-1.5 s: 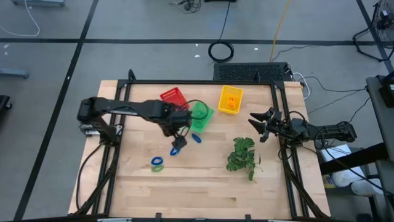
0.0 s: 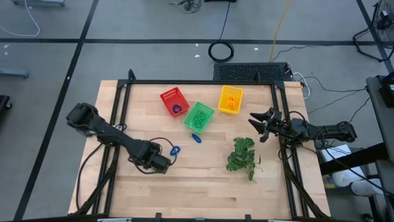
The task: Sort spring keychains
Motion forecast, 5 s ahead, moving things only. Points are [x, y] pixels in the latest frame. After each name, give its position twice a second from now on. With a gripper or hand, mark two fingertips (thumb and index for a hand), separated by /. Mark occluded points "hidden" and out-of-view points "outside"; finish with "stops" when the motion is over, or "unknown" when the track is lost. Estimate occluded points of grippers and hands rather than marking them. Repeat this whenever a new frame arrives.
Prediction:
robot's left gripper: [143, 164]/[156, 169] [146, 164]/[159, 167] [153, 167]/[158, 168] [156, 169]/[157, 169] [156, 174]/[157, 174] [161, 168]/[161, 168] [164, 157]/[164, 158] [168, 138]/[168, 138] [175, 121]/[175, 121] [188, 114]/[188, 114] [193, 113]/[193, 113]

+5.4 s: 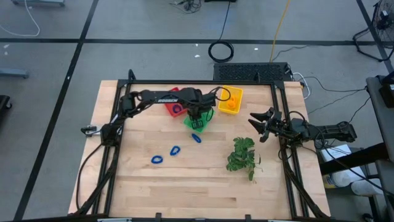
blue spring keychain: [157, 160] [157, 160] [157, 160] [157, 160] [157, 160] hidden hidden hidden hidden [171, 151] [186, 148]
robot's left gripper: [195, 114]/[195, 116] [195, 112]/[197, 121] [196, 110]/[199, 123] [173, 119]/[179, 131] [154, 137]/[162, 146] [146, 151]/[155, 158] [145, 152]/[153, 158] [149, 154]/[150, 155] [152, 149]/[152, 149] [169, 145]/[169, 145] [184, 141]/[184, 142]

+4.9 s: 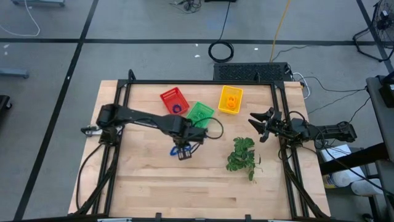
blue spring keychain: [186, 148] hidden hidden hidden hidden [172, 104] hidden hidden [172, 104] stops
robot's left gripper: [182, 143]/[182, 143] [182, 125]/[182, 125] [175, 106]/[175, 106] [170, 100]/[170, 100] [169, 99]/[171, 103] [175, 96]/[179, 104] [172, 106]/[177, 115] [162, 116]/[169, 124] [158, 130]/[166, 138] [161, 140]/[170, 148] [162, 143]/[172, 150]

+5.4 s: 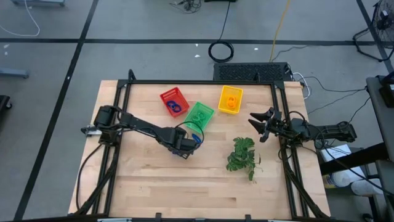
blue spring keychain: [175, 150] [175, 150] hidden hidden hidden hidden hidden hidden [174, 101] [174, 103] [174, 105]
robot's left gripper: [169, 143]/[179, 149] [171, 145]/[174, 147] [175, 148]/[175, 148] [171, 148]/[171, 148] [154, 147]/[155, 147] [155, 129]/[155, 129] [166, 102]/[166, 102] [171, 90]/[171, 90] [173, 95]/[173, 95] [174, 98]/[174, 98] [173, 103]/[173, 103]

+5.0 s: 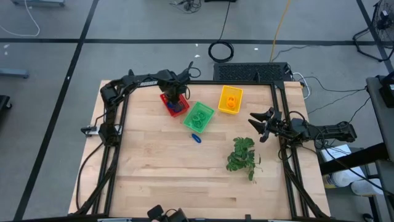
robot's left gripper: [173, 103]/[173, 103] [171, 101]/[175, 106] [170, 96]/[177, 105] [170, 100]/[176, 111] [171, 122]/[173, 135] [177, 138]/[170, 151] [187, 139]/[179, 149] [199, 136]/[191, 145] [199, 139]/[191, 147] [194, 144]/[193, 145] [193, 142]/[192, 143]

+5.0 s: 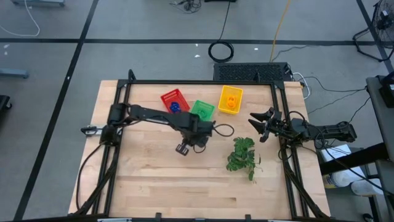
human hand: outside outside outside outside [147, 221]/[138, 217] [154, 218]/[142, 212] [156, 218]/[143, 212] [154, 220]/[141, 215] outside outside outside
robot's left gripper: [193, 142]/[192, 143] [185, 138]/[185, 138] [169, 133]/[169, 133] [166, 124]/[166, 124] [172, 104]/[172, 104] [176, 101]/[176, 101] [174, 99]/[178, 102] [177, 96]/[183, 105] [184, 101]/[189, 113] [181, 113]/[183, 126] [165, 115]/[166, 129]

